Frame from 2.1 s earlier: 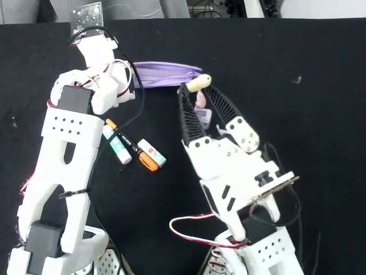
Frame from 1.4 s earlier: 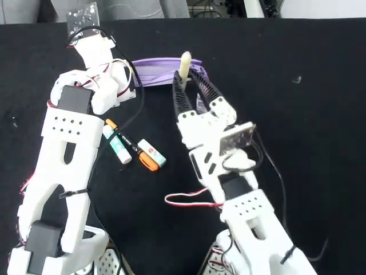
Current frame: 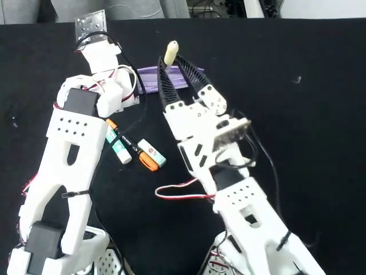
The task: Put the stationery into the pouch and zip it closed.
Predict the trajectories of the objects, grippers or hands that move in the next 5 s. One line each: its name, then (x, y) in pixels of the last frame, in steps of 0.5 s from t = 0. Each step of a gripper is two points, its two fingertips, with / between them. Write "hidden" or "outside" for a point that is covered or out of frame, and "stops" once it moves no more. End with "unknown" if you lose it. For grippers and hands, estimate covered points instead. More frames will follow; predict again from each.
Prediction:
purple mesh pouch: (164, 79) (163, 78) (156, 77) (143, 75) (138, 73) (128, 71) (119, 69) stops
pale yellow pen: (170, 59) (164, 64) hidden hidden hidden hidden hidden hidden hidden hidden hidden
cream and pale blue pen: (218, 152) (218, 152) (218, 152) (218, 152) (218, 152) (218, 152) (218, 152) (218, 152) (218, 153) (218, 153) (227, 141)
left gripper: (127, 84)/(126, 79) (127, 84)/(126, 79) (120, 83)/(119, 78) (108, 81)/(107, 77) (104, 81)/(102, 76) (96, 79)/(94, 75) (88, 78)/(86, 74) stops
right gripper: (161, 57)/(175, 55) (158, 66)/(169, 62) (168, 63)/(189, 52) (203, 63)/(230, 53) (211, 101)/(239, 90) (198, 141)/(222, 129) (198, 153)/(215, 140) (203, 154)/(215, 142) (207, 155)/(215, 145) (211, 155)/(214, 147) (217, 141)/(221, 134)

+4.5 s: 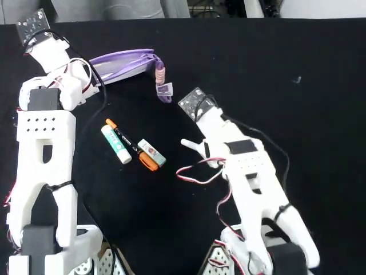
purple mesh pouch: (118, 69) (118, 69) (118, 69) (130, 75) (152, 87) (162, 95) (169, 100) (171, 101) (173, 102) (172, 101) (165, 100)
cream and pale blue pen: (218, 153) (227, 141) (236, 129) (229, 104) (203, 78) (186, 84) (176, 90) (175, 95) (173, 100) (175, 128) (182, 190)
left gripper: (87, 78)/(85, 74) (87, 78)/(85, 74) (87, 78)/(85, 74) (97, 81)/(95, 77) (115, 88)/(114, 83) (124, 93)/(123, 88) (131, 97)/(130, 92) (133, 98)/(133, 93) (135, 99)/(135, 94) (134, 99)/(134, 94) (128, 97)/(128, 92)
right gripper: (211, 155)/(214, 147) (217, 141)/(221, 134) (223, 127)/(228, 120) (215, 99)/(223, 93) (192, 70)/(205, 66) (176, 76)/(190, 73) (166, 82)/(181, 79) (165, 89)/(179, 85) (163, 97)/(177, 90) (162, 101)/(173, 95) (160, 100)/(165, 97)

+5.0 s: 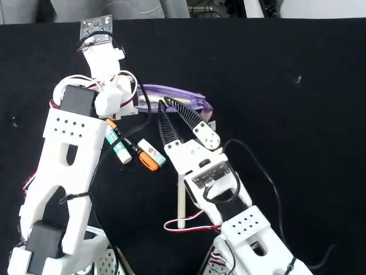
purple mesh pouch: (165, 100) (142, 89) (120, 77) (117, 74) (116, 72) (118, 74) (123, 76) (133, 81) (147, 87) (151, 89) (139, 85)
cream and pale blue pen: (182, 190) (183, 191) (184, 192) (184, 192) (184, 192) (188, 177) (195, 150) (203, 127) (210, 106) (201, 84) hidden
left gripper: (128, 97)/(128, 92) (107, 89)/(106, 84) (86, 80)/(84, 76) (82, 74)/(81, 70) (81, 72)/(79, 67) (84, 73)/(82, 69) (88, 76)/(86, 71) (97, 79)/(96, 74) (110, 82)/(110, 78) (115, 84)/(114, 79) (103, 81)/(102, 77)
right gripper: (160, 100)/(165, 97) (175, 115)/(189, 110) (190, 129)/(213, 123) (184, 159)/(206, 156) (180, 166)/(197, 166) (185, 152)/(198, 152) (193, 126)/(204, 126) (207, 109)/(218, 108) (223, 98)/(238, 93) (215, 77)/(231, 71) (195, 75)/(213, 68)

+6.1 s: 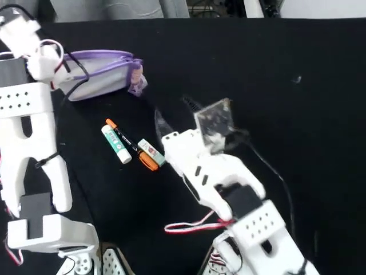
purple mesh pouch: (95, 74) (84, 74) (79, 73) (79, 73) (102, 78) (141, 85) (165, 91) (165, 93) (163, 90) (149, 87) (114, 78)
teal and white eraser: (152, 153) hidden (152, 153) (159, 146) (180, 120) (207, 84) (206, 64) (178, 67) (172, 72) (170, 74) hidden
left gripper: (60, 73)/(58, 69) (49, 74)/(46, 70) (44, 74)/(42, 70) (44, 74)/(42, 70) (66, 75)/(65, 71) (104, 78)/(103, 74) (127, 81)/(127, 77) (128, 82)/(128, 77) (127, 78)/(127, 73) (113, 76)/(113, 71) (78, 72)/(76, 67)
right gripper: (157, 109)/(184, 97) (142, 143)/(163, 131) (141, 154)/(155, 145) (152, 144)/(163, 138) (172, 116)/(185, 112) (199, 79)/(215, 76) (197, 58)/(215, 56) (169, 64)/(186, 60) (163, 67)/(184, 58) (164, 67)/(196, 54) (175, 79)/(214, 67)

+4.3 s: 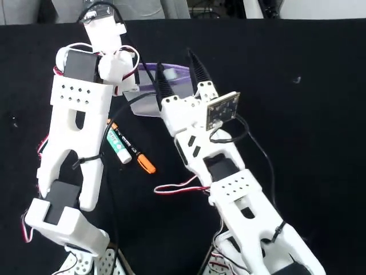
purple mesh pouch: (164, 90) (128, 82) (91, 75) (44, 74) (18, 74) (22, 74) (26, 72) (40, 70) (73, 71) (114, 76) (126, 80)
cream and pale blue pen: hidden hidden (96, 88) (49, 86) (23, 86) (27, 85) (31, 84) (45, 82) (78, 84) (117, 91) (127, 97)
orange and black marker: (132, 146) (132, 146) (132, 146) (132, 146) (132, 146) (132, 146) (133, 146) (143, 130) (164, 95) (183, 70) (196, 54)
left gripper: (128, 77)/(128, 73) (92, 73)/(91, 69) (64, 70)/(62, 65) outside outside outside outside (10, 68)/(8, 63) (38, 65)/(36, 60) (78, 66)/(76, 61) (90, 69)/(88, 64)
right gripper: (159, 62)/(189, 49) (171, 75)/(207, 62) (173, 90)/(212, 77) (138, 117)/(167, 106) (119, 142)/(142, 127) (122, 143)/(138, 132) (124, 142)/(135, 134) (135, 122)/(142, 118) (157, 84)/(166, 82) (177, 58)/(186, 57) (189, 39)/(201, 37)

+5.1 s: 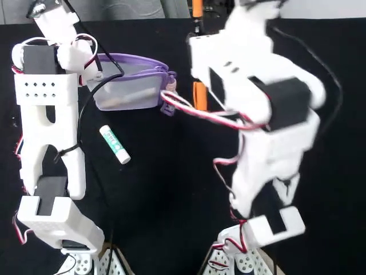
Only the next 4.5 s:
purple mesh pouch: (128, 81) (128, 81) (128, 81) (128, 81) (128, 80) (126, 79) (123, 78) (33, 69) (0, 72) (0, 73)
cream and pale blue pen: (129, 98) (129, 98) (129, 98) (129, 98) (129, 97) (128, 96) (127, 95) (39, 80) hidden hidden
orange and black marker: (198, 52) (205, 59) (203, 59) (167, 39) (146, 36) (141, 56) (131, 89) (42, 78) hidden hidden
left gripper: (91, 69)/(90, 65) (91, 69)/(90, 65) (91, 69)/(90, 65) (91, 69)/(90, 65) (91, 69)/(90, 65) (90, 68)/(88, 63) (86, 65)/(85, 61) (2, 67)/(0, 62) outside outside
right gripper: (192, 36)/(204, 34) (199, 42)/(211, 40) (198, 44)/(211, 42) (163, 26)/(176, 23) (143, 25)/(156, 23) (149, 34)/(176, 29) (159, 45)/(209, 33) (154, 74)/(201, 57) (104, 128)/(136, 109) (108, 149)/(128, 131)

